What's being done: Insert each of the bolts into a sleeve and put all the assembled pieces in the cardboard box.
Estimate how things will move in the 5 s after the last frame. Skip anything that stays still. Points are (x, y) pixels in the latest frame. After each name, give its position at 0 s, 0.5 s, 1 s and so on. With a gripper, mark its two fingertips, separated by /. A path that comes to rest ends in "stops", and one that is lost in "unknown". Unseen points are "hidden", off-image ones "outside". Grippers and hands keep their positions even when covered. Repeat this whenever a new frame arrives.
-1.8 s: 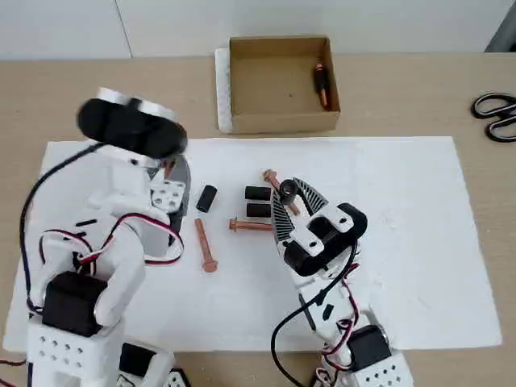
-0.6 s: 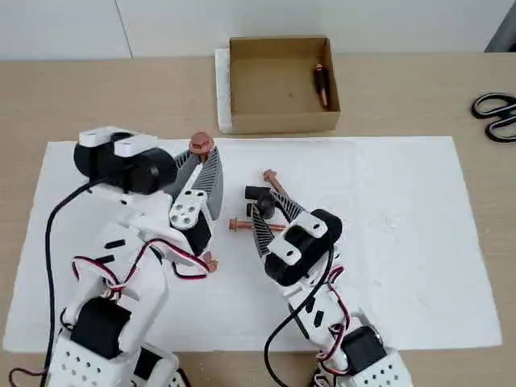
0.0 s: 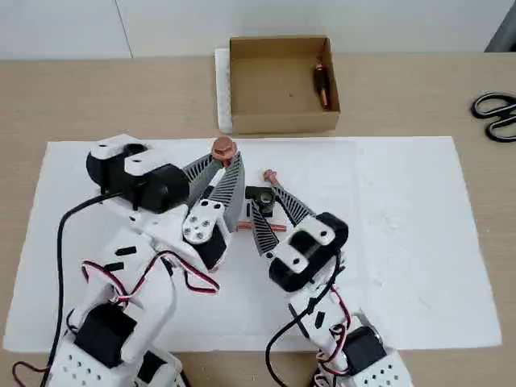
copper bolt: (225, 156) (240, 153) (261, 161) (266, 164) (267, 165) (266, 168) (264, 173) (263, 180) (264, 188) (263, 196) (266, 199)
left gripper: (218, 153)/(239, 152) (232, 149)/(253, 150) (253, 155)/(273, 158) (260, 157)/(279, 161) (261, 158)/(280, 163) (261, 161)/(279, 166) (259, 166)/(277, 172) (256, 176)/(275, 181) (255, 186)/(272, 193) (243, 190)/(259, 196) (198, 183)/(219, 184)

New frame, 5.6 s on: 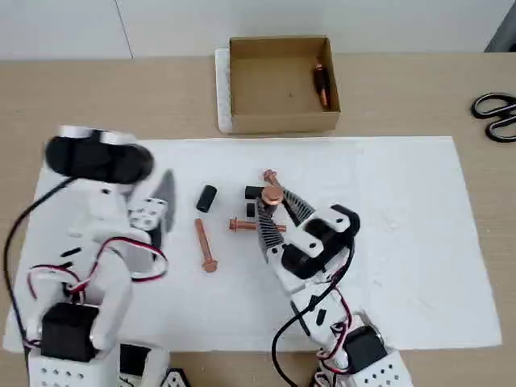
copper bolt: (270, 202) (310, 187) (345, 86) hidden hidden hidden hidden hidden (311, 89) stops
black sleeve: (270, 204) (310, 190) (344, 91) hidden hidden hidden hidden hidden (312, 94) stops
left gripper: (145, 174)/(170, 170) (64, 228)/(93, 219) (39, 262)/(61, 257) (24, 292)/(45, 286) (21, 298)/(40, 293) stops
right gripper: (258, 202)/(282, 189) (298, 185)/(322, 175) (328, 83)/(358, 73) (288, 55)/(306, 48) (299, 74)/(317, 70) (301, 87)/(320, 83) (299, 71)/(326, 61) (281, 50)/(320, 30) (257, 100)/(296, 83) (216, 163)/(251, 149) (187, 185)/(222, 172)

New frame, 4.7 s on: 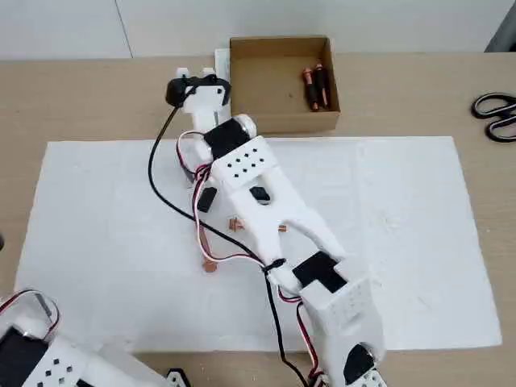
black sleeve: (206, 198) (206, 198) (206, 198) hidden (205, 198) (203, 195) (206, 197) (213, 189) hidden hidden (324, 204)
left gripper: (20, 300)/(39, 295) (20, 300)/(39, 295) (20, 300)/(39, 295) (20, 300)/(39, 295) (20, 300)/(39, 295) (20, 300)/(39, 295) (20, 300)/(39, 295) (20, 300)/(39, 295) (22, 293)/(42, 288) (0, 268)/(8, 262) (22, 242)/(41, 234)
right gripper: (191, 182)/(224, 167) (184, 187)/(220, 175) (175, 195)/(213, 184) (175, 203)/(214, 193) (181, 201)/(214, 194) (188, 198)/(213, 194) (194, 198)/(216, 196) (202, 188)/(223, 189) (242, 160)/(264, 155) (310, 175)/(332, 171) (314, 198)/(334, 194)

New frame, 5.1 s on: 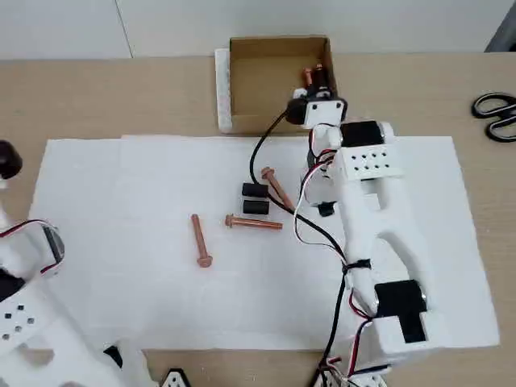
black sleeve: (324, 204) (331, 214) (324, 219) (324, 220) (324, 219) (325, 215) (325, 211) (343, 202) (352, 199) stops
left gripper: (26, 236)/(48, 228) (47, 228)/(69, 219) (56, 225)/(81, 216) (56, 225)/(81, 216) (56, 225)/(80, 216) (55, 224)/(80, 215) (55, 223)/(80, 214) (121, 203)/(151, 199) (157, 220)/(184, 220) (177, 235)/(197, 235) (185, 237)/(205, 237)
right gripper: (314, 203)/(335, 199) (321, 214)/(340, 210) (314, 219)/(334, 215) (314, 220)/(334, 216) (315, 219)/(334, 215) (315, 215)/(334, 211) (315, 211)/(335, 207) (333, 200)/(353, 197) (341, 198)/(362, 195) stops

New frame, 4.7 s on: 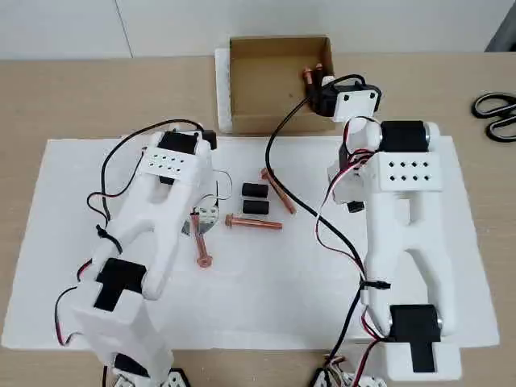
copper bolt: (201, 242) (201, 242) (201, 242) (202, 243) (199, 231) (194, 216) (189, 201) (197, 208) (201, 211) stops
left gripper: (185, 235)/(202, 235) (185, 239)/(206, 239) (185, 244)/(207, 245) (194, 246)/(207, 246) (192, 232)/(200, 236) (187, 215)/(191, 223) (182, 199)/(182, 211) (189, 202)/(188, 214) (192, 176)/(186, 189) (186, 178)/(194, 181) (179, 208)/(209, 194)

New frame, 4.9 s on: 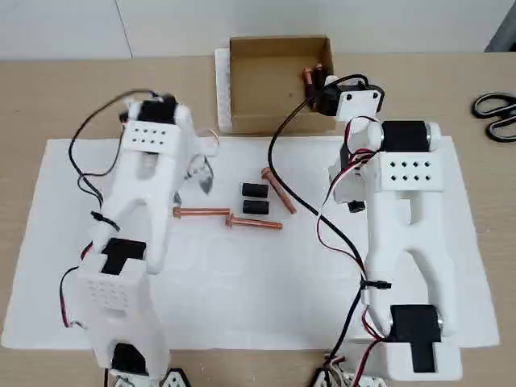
copper bolt: (201, 212) (201, 212) (201, 212) (201, 210) (201, 211) (201, 210) (202, 208) (201, 210) (200, 212) (197, 217) (192, 218)
copper bolt: (253, 223) (253, 223) (253, 223) (253, 223) (253, 223) (253, 223) (253, 223) (253, 223) (253, 223) (254, 234) (265, 261)
left gripper: (178, 205)/(207, 193) (181, 220)/(214, 199) (181, 222)/(196, 210) (183, 230)/(196, 221) (184, 222)/(203, 212) (186, 220)/(210, 205) (189, 226)/(214, 206) (188, 225)/(211, 206) (187, 224)/(208, 206) (187, 223)/(198, 213) (184, 219)/(194, 214)

